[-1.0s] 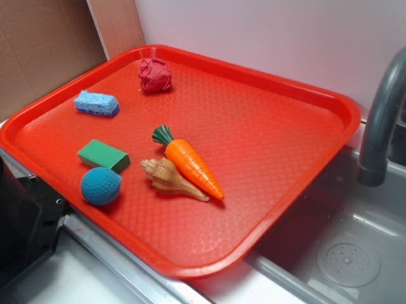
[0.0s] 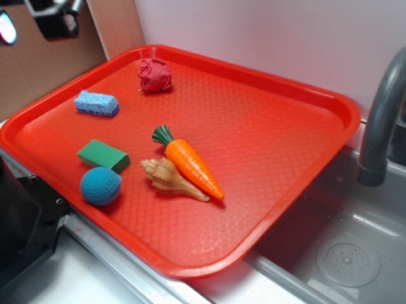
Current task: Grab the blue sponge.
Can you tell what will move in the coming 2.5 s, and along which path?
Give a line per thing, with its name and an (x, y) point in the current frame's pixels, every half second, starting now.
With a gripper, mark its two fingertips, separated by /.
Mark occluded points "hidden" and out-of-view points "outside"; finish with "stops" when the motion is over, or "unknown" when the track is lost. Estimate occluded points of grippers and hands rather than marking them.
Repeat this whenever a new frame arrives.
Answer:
blue sponge: (96, 103) (96, 103) (96, 103) (97, 103) (92, 99) (81, 92)
robot's right gripper: (11, 38)/(60, 33) (12, 48)/(64, 41) (36, 71)/(87, 64) (62, 95)/(102, 79) (81, 111)/(114, 98) (61, 78)/(91, 70)

